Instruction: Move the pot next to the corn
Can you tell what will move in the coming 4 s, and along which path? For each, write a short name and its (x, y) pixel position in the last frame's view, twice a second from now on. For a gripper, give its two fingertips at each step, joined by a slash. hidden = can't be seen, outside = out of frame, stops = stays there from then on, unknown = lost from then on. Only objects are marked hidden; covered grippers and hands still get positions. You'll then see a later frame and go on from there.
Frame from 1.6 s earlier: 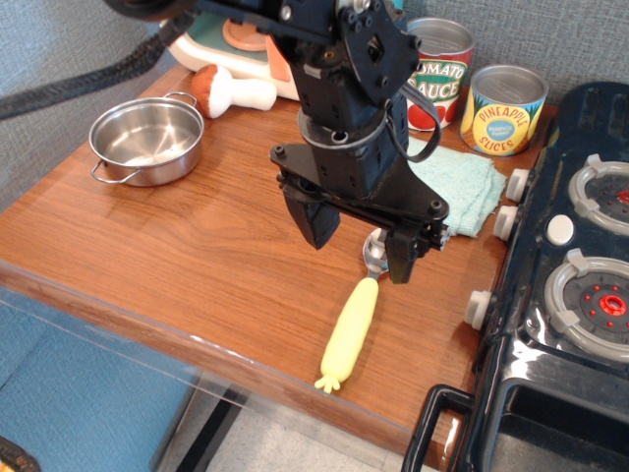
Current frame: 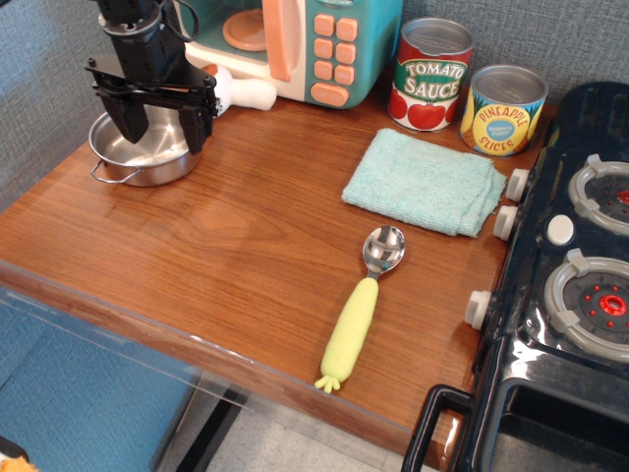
small steel pot: (146, 141) (146, 141) (146, 145) (166, 151) (200, 154) (241, 221) (249, 264) (257, 282) (257, 281)
black robot gripper: (134, 143)/(196, 153) (162, 164)/(215, 176) (182, 171)/(210, 180) (211, 173)/(226, 179) (252, 173)/(265, 179) (290, 248)/(305, 256) (291, 287)/(312, 297) (284, 294)/(323, 309) (290, 281)/(362, 316)

